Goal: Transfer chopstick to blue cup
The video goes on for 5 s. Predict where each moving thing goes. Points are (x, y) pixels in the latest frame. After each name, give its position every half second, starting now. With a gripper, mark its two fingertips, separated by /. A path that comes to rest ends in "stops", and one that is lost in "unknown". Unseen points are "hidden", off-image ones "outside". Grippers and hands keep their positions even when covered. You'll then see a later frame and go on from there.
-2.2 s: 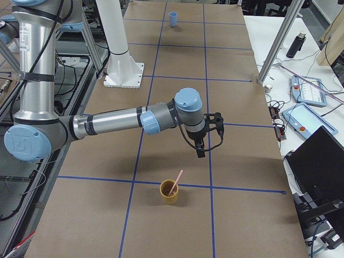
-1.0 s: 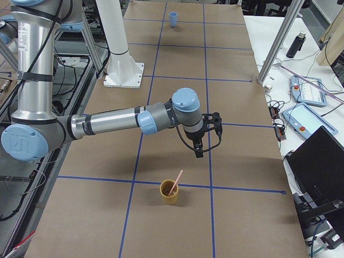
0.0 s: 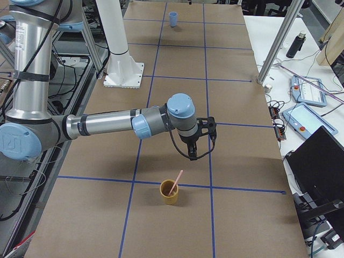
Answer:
blue cup: (173, 19) (173, 19) (173, 19) (173, 19) (173, 19) (180, 23) (188, 29) (192, 45) (194, 60) (193, 68) (191, 71)
robot's left gripper: (192, 1)/(190, 6) (183, 7)/(181, 12) (178, 10)/(177, 15) (176, 12)/(174, 16) (175, 15)/(174, 17) (177, 18)/(177, 18) (188, 25)/(188, 25) (192, 40)/(192, 40) (193, 57)/(193, 57) (191, 64)/(191, 64) (190, 66)/(190, 66)

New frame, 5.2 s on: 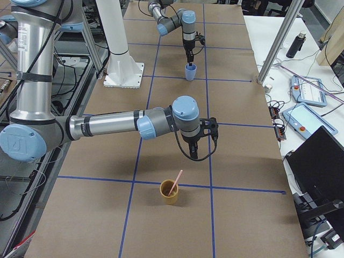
pink chopstick: (175, 184) (175, 184) (175, 184) (175, 184) (174, 185) (173, 185) (181, 164) (191, 142) (193, 115) (192, 84) (192, 59)
robot's left gripper: (189, 64)/(190, 67) (187, 57)/(190, 63) (187, 57)/(190, 63) (186, 57)/(189, 63) (186, 57)/(189, 63) (186, 57)/(189, 63) (186, 58)/(189, 64) (186, 53)/(188, 58) (191, 40)/(192, 45) (194, 31)/(194, 37) (194, 29)/(194, 35)
robot's right gripper: (194, 138)/(195, 156) (190, 151)/(191, 167) (188, 155)/(190, 170) (185, 162)/(188, 176) (180, 174)/(180, 179) (181, 174)/(182, 176) (192, 159)/(193, 161) (203, 134)/(203, 136) (203, 94)/(203, 95) (197, 64)/(197, 65) (199, 52)/(198, 53)

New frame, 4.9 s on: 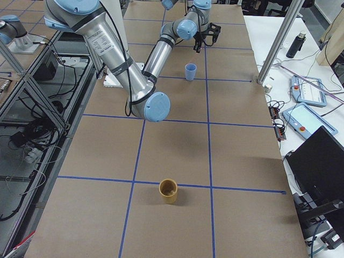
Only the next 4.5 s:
pink chopstick: (191, 59) (193, 60) (195, 62) (196, 64) stops
robot's left gripper: (194, 29)/(194, 35) (194, 29)/(194, 35) (194, 29)/(194, 35) (194, 30)/(194, 35) (194, 29)/(194, 35) (193, 25)/(193, 30) (194, 10)/(192, 16) (195, 0)/(191, 5) stops
robot's right gripper: (198, 52)/(198, 54) (200, 52)/(200, 53) (201, 54)/(201, 55) (199, 57)/(198, 60) (204, 57)/(200, 69) (202, 95)/(202, 108) (197, 133)/(201, 149) (194, 142)/(199, 159) stops

